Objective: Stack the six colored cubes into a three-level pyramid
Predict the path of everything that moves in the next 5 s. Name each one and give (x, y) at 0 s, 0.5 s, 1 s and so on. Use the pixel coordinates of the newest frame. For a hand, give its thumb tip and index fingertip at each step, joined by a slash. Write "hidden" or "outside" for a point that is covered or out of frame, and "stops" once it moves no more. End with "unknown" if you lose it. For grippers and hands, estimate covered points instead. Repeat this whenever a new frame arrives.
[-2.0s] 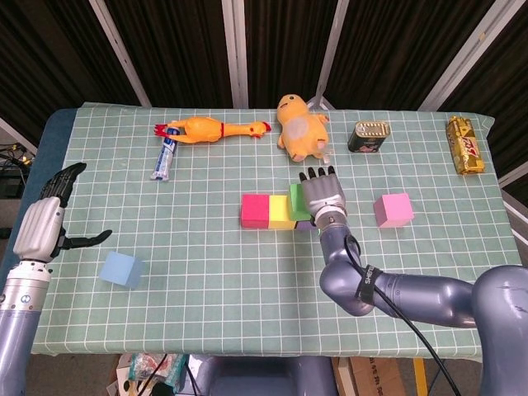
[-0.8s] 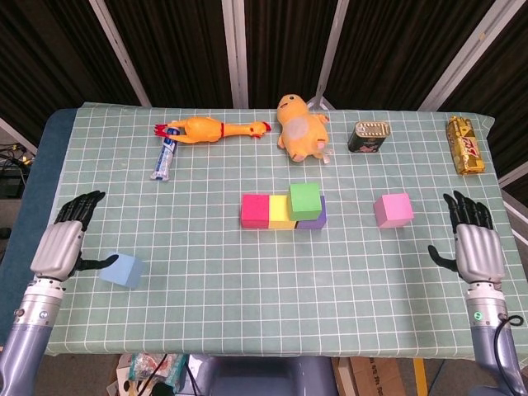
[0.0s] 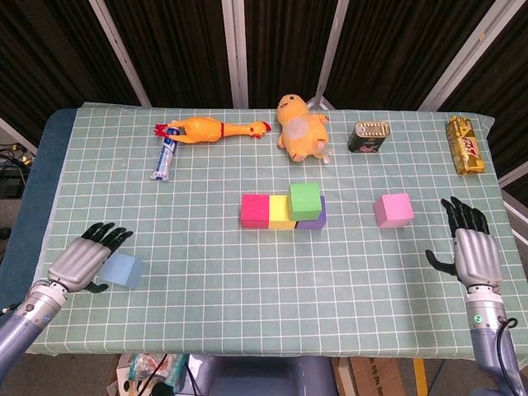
light blue cube: (122, 270) (123, 270) (124, 270) (137, 246) (164, 229) (181, 217) (184, 214) (185, 214) (185, 214) (185, 211) (198, 201)
left robot hand: (107, 286)/(132, 233) (109, 290)/(135, 239) (117, 286)/(139, 234) (134, 262)/(147, 208) (163, 244)/(171, 190) (180, 230)/(187, 179) (181, 227)/(189, 177) (178, 226)/(192, 176) (175, 229)/(192, 180) (181, 223)/(194, 180) (192, 214)/(207, 167)
right robot hand: (427, 252)/(442, 200) (426, 252)/(441, 201) (424, 252)/(440, 202) (423, 252)/(438, 201) (421, 252)/(437, 201) (419, 252)/(435, 200) (419, 252)/(434, 200) stops

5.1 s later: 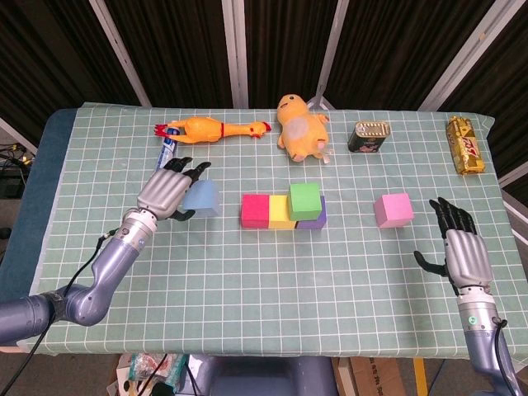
light blue cube: (200, 199) (240, 196) (258, 196) (263, 199) (267, 200) (270, 201) (274, 202) stops
left robot hand: (194, 212)/(210, 164) (235, 209)/(249, 160) (254, 210)/(270, 163) (260, 212)/(276, 165) (263, 213)/(280, 167) (266, 213)/(283, 168) (269, 215)/(286, 169) (270, 215)/(287, 169) stops

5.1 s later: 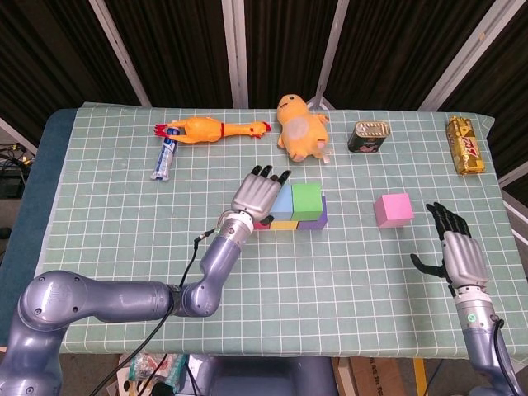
left robot hand: (272, 218)/(290, 172) (267, 223)/(287, 172) (259, 223)/(278, 168) (221, 224)/(231, 167) (183, 232)/(184, 173) (171, 246)/(170, 189) (180, 257)/(183, 203) (203, 258)/(211, 206) (215, 260)/(225, 210) (217, 259)/(227, 210) (223, 260)/(234, 212)
right robot hand: (412, 255)/(427, 205) (411, 255)/(427, 205) (410, 255)/(426, 205) (408, 259)/(421, 208) (405, 263)/(418, 212) stops

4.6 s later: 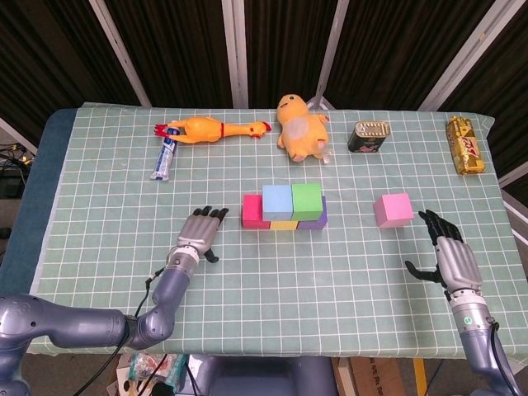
left robot hand: (218, 259)/(228, 210) (224, 261)/(235, 212) (227, 261)/(238, 212) (230, 261)/(241, 213) (232, 261)/(242, 212) (234, 261)/(244, 212) (234, 260)/(245, 212) (227, 259)/(238, 209) (205, 253)/(212, 197) (153, 246)/(145, 181) (121, 246)/(101, 178)
right robot hand: (407, 262)/(419, 213) (407, 262)/(419, 213) (407, 262)/(419, 213) (407, 262)/(419, 213) (407, 262)/(419, 213) (407, 262)/(419, 213) (407, 262)/(420, 212) (408, 262)/(420, 213) (406, 264)/(417, 214) (404, 255)/(415, 205) (394, 239)/(393, 190)

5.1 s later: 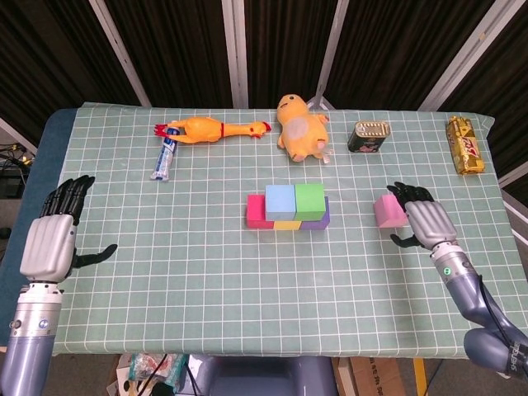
pink cube: (394, 210) (394, 210) (394, 210) (393, 210) (397, 200) (398, 189) (375, 183) (339, 187) (307, 194) (298, 192) (295, 190)
left robot hand: (116, 246)/(94, 178) (115, 245)/(93, 179) (120, 243)/(101, 177) (127, 241)/(111, 177) (124, 245)/(108, 180) (118, 252)/(103, 187) (109, 258)/(96, 193) (105, 258)/(90, 192) (102, 256)/(87, 191) stops
right robot hand: (392, 236)/(388, 187) (396, 237)/(387, 191) (399, 235)/(390, 191) (397, 229)/(389, 187) (401, 217)/(396, 172) (403, 205)/(398, 156) (381, 200)/(378, 149) (345, 203)/(340, 152) (312, 211)/(302, 157) (301, 208)/(295, 155) (295, 206)/(293, 153)

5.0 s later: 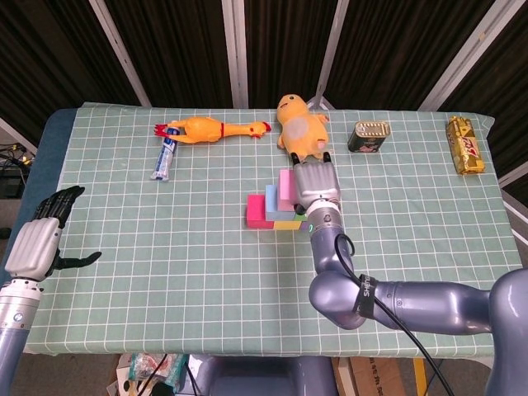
right robot hand: (295, 206)/(293, 153) (297, 206)/(293, 153) (299, 205)/(296, 153) (302, 205)/(298, 153) (303, 204)/(299, 153) (304, 204)/(301, 153) (305, 207)/(302, 156) (306, 208)/(302, 157) (306, 211)/(300, 159) (315, 212)/(309, 158) (361, 222)/(363, 166)

